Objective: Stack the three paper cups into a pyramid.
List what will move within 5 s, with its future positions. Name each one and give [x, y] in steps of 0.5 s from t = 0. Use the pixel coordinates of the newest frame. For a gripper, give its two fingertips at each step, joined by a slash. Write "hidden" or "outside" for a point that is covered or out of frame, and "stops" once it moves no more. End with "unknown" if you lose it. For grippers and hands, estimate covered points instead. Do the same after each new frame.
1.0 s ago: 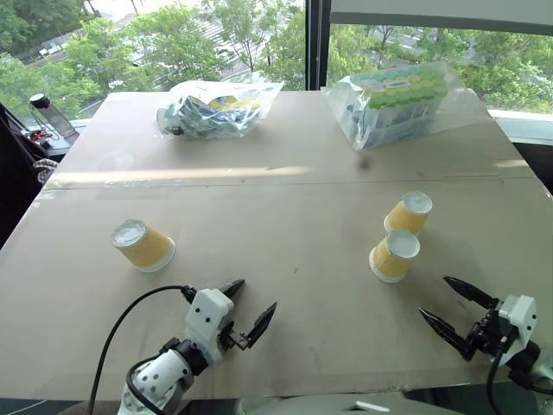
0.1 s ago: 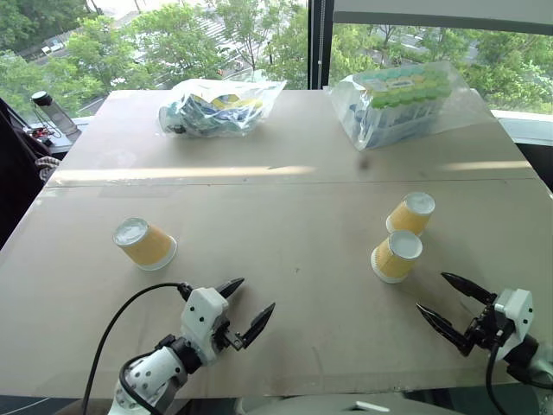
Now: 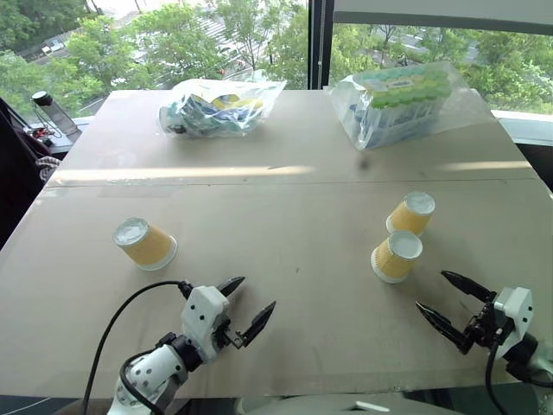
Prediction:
yellow paper cup: [396, 257] [396, 257] [395, 258] [321, 217] [304, 209] [295, 207] [289, 206] stops
yellow paper cup: [410, 216] [410, 216] [410, 216] [410, 216] [410, 216] [410, 216] [403, 215] [368, 208] [333, 202] [328, 207] [327, 208]
left gripper: [245, 277]/[276, 301] [290, 243]/[311, 288] [296, 256]/[312, 306] [263, 232]/[293, 259] [275, 226]/[306, 257] [302, 220]/[330, 259] [312, 223]/[337, 263] [281, 226]/[311, 257] [250, 229]/[284, 251] [243, 225]/[280, 247] [231, 218]/[272, 239]
right gripper: [415, 301]/[441, 271] [390, 259]/[416, 226] [391, 257]/[410, 234] [312, 215]/[328, 194] [334, 205]/[356, 186] [373, 201]/[403, 182] [387, 198]/[421, 181] [354, 197]/[381, 179] [321, 195]/[341, 177] [315, 202]/[334, 184] [318, 208]/[343, 186]

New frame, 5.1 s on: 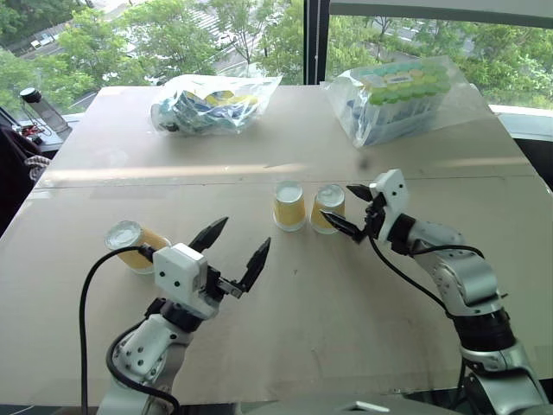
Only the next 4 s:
yellow paper cup: [143, 246] [143, 246] [144, 245] [148, 237] [178, 208] [292, 143] [308, 165] [306, 171] [302, 173]
left gripper: [228, 217]/[270, 237] [94, 253]/[154, 240] [101, 241]/[156, 232] [119, 228]/[164, 218] [158, 196]/[190, 194] [286, 119]/[307, 137] [305, 137]/[323, 164] [301, 133]/[322, 165] [296, 93]/[314, 132]
right gripper: [320, 209]/[346, 186] [370, 262]/[382, 221] [368, 263]/[375, 211] [366, 261]/[375, 209] [372, 257]/[385, 208] [398, 243]/[425, 200] [406, 244]/[437, 199] [407, 244]/[437, 198] [405, 252]/[433, 207]

